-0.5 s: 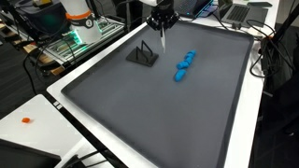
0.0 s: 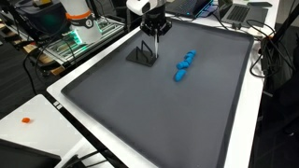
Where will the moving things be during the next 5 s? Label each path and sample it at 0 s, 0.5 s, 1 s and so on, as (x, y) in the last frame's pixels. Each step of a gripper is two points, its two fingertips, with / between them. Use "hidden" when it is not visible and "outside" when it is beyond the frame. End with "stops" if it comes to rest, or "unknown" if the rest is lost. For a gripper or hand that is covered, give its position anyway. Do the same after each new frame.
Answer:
white dough scraper: (156, 44) (154, 47) (152, 50) (151, 52) (151, 53) (151, 53) (151, 54) (150, 54) stops
gripper: (156, 41)/(157, 41) (154, 45)/(154, 45) (153, 47)/(153, 48) (153, 50)/(153, 50) (153, 51)/(154, 51) (153, 51)/(154, 51) (153, 51)/(154, 51) (148, 50)/(158, 51) (146, 43)/(164, 44) (144, 34)/(164, 32) (149, 21)/(171, 15)

